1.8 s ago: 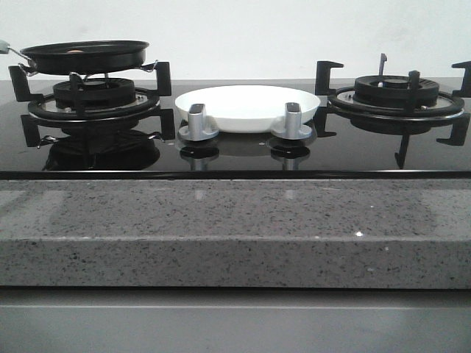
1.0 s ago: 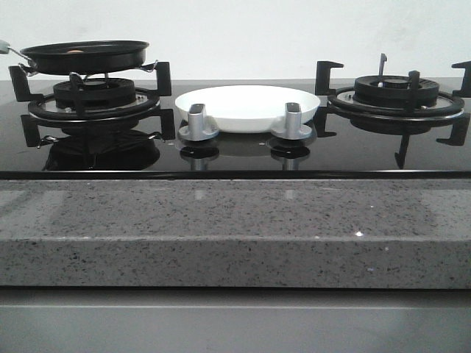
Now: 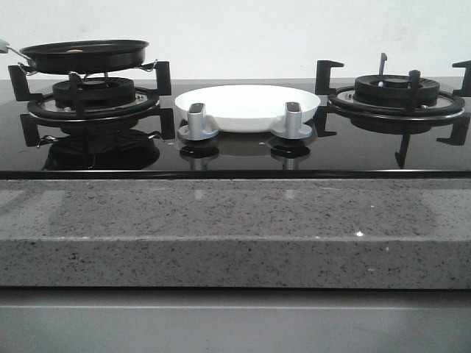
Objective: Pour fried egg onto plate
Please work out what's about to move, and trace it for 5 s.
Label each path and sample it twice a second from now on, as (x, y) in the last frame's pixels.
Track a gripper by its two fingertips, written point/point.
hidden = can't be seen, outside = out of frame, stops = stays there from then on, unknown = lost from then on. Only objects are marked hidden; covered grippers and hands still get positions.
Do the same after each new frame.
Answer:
white plate: (247, 108) (247, 108) (247, 108) (247, 108) (247, 108) (247, 108) (247, 108) (247, 108) (247, 107) (253, 87) (243, 52)
right gripper: outside outside outside outside outside (413, 43)/(457, 39) (342, 68)/(375, 65) (304, 105)/(329, 102) (305, 107)/(314, 105) (308, 75)/(315, 76) (304, 42)/(311, 45)

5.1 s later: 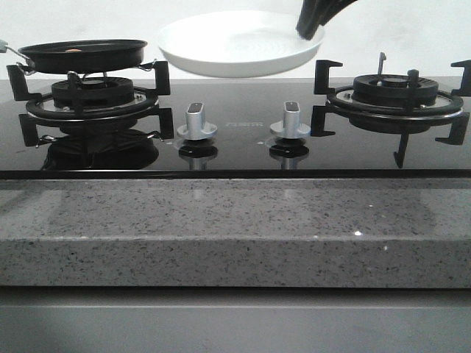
white plate: (241, 44) (241, 93) (244, 100) stops
black frying pan: (82, 57) (82, 57) (82, 57) (82, 57) (82, 57) (82, 57) (82, 57) (84, 52) (105, 23) (143, 2) (197, 0)
fried egg: (78, 54) (78, 54) (78, 54) (78, 54) (78, 54) (78, 54) (78, 54) (81, 50) hidden (157, 4) (194, 3)
left gripper: outside outside outside outside outside outside (18, 30)/(1, 58) (18, 31)/(4, 49) outside outside outside
right gripper: (302, 36)/(310, 39) (315, 81)/(324, 85) (317, 87)/(327, 91) stops

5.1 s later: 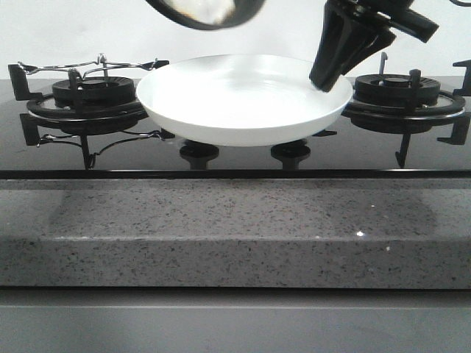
black frying pan: (203, 0) (216, 3) (217, 3) (189, 0) (131, 0) (85, 3) (81, 34) (86, 51) (86, 54) stops
fried egg: (200, 3) (219, 9) (246, 64) (256, 90) stops
left gripper: outside outside outside outside outside outside (10, 16)/(1, 34) (15, 36)/(6, 54) outside outside outside

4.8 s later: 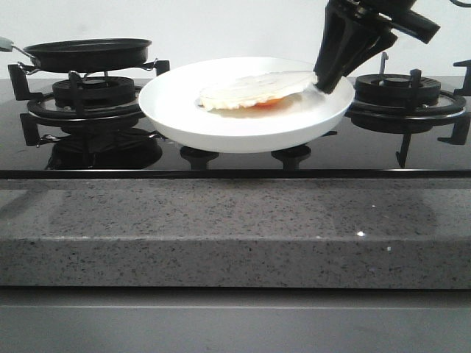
white plate: (246, 105) (246, 105) (246, 105) (246, 105) (246, 105) (244, 100) (243, 90) (244, 90) (249, 102) (247, 107) (247, 107)
fried egg: (256, 90) (256, 90) (256, 90) (256, 90) (256, 90) (254, 88) (251, 83) (251, 84) (257, 94) (255, 101) (255, 101)
right gripper: (319, 89)/(328, 93) (319, 89)/(328, 93) (319, 89)/(328, 93) (319, 89)/(328, 93) (319, 89)/(328, 92) (314, 87)/(323, 90) (304, 82)/(312, 85) (299, 83)/(307, 86) (307, 86)/(314, 89) (327, 48)/(334, 51) (430, 6)/(441, 10)

